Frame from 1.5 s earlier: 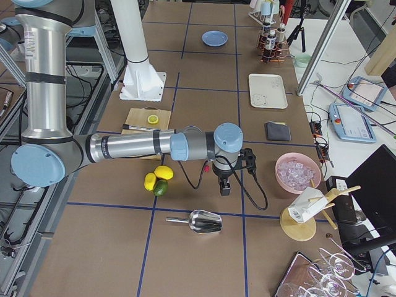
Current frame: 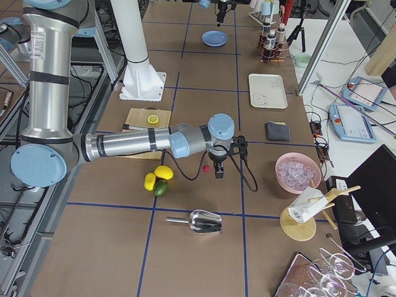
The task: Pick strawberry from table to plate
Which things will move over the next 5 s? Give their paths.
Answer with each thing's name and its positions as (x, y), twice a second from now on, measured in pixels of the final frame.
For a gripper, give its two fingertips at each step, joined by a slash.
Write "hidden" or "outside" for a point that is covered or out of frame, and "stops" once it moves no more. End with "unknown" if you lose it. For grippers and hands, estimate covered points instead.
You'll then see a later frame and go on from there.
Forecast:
blue plate: (215, 38) (215, 38) (215, 38) (214, 38) (214, 38) (213, 43) (213, 58) (212, 73) (212, 83) (211, 85) (211, 87)
robot's left gripper: (222, 22)/(218, 26) (221, 28)/(217, 32) (220, 31)/(217, 34) (219, 32)/(217, 34) (218, 33)/(218, 33) (218, 32)/(217, 32) (218, 41)/(218, 41) (211, 67)/(211, 67) (209, 77)/(209, 77) stops

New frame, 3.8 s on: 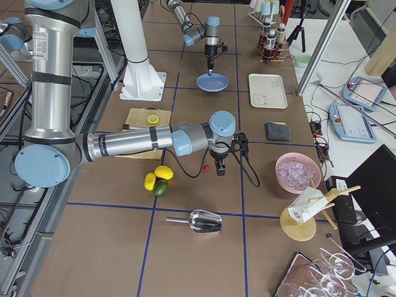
red strawberry: (206, 168) (206, 168) (206, 168) (206, 168) (206, 168) (206, 168) (206, 168) (206, 168) (206, 168) (209, 156) (209, 132)
robot's left gripper: (209, 75)/(210, 75) (208, 79)/(208, 79) (207, 79)/(207, 79) (209, 75)/(210, 78) (211, 71)/(213, 73) (212, 71)/(213, 72) (212, 71)/(213, 72) (212, 70)/(213, 72) (212, 70)/(213, 71) stops
robot's right gripper: (216, 153)/(219, 172) (216, 151)/(219, 170) (216, 151)/(219, 170) (216, 151)/(219, 170) (212, 150)/(215, 167) (209, 150)/(209, 166) (207, 157)/(206, 172) (207, 160)/(206, 174) (206, 163)/(205, 174) (207, 160)/(207, 165) (212, 126)/(211, 132)

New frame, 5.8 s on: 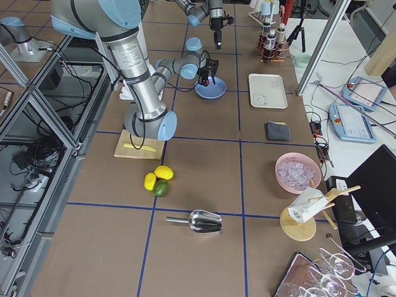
robot's left gripper: (217, 51)/(218, 51) (218, 47)/(220, 47) (218, 47)/(220, 47) (219, 47)/(220, 47) (219, 48)/(221, 47) (218, 48)/(220, 47) (220, 42)/(221, 42) (223, 26)/(221, 28) (223, 9)/(219, 13) (220, 5)/(216, 8) outside/(216, 2)
robot's right gripper: (207, 83)/(205, 87) (208, 83)/(207, 87) (209, 86)/(207, 89) (210, 88)/(208, 91) (210, 87)/(208, 92) (212, 78)/(208, 89) (214, 75)/(209, 87) (214, 96)/(211, 110) (209, 130)/(209, 147) (200, 167)/(202, 187) (199, 175)/(199, 196)

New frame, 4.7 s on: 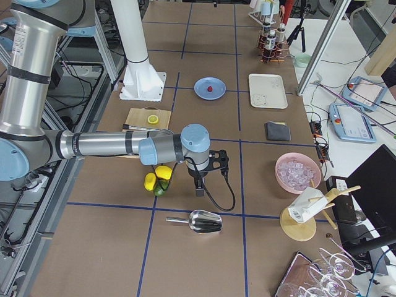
robot's left gripper: (219, 3)/(216, 7) outside outside outside outside outside stops
robot's right gripper: (199, 173)/(200, 193) (199, 175)/(199, 196) (203, 173)/(204, 194) stops

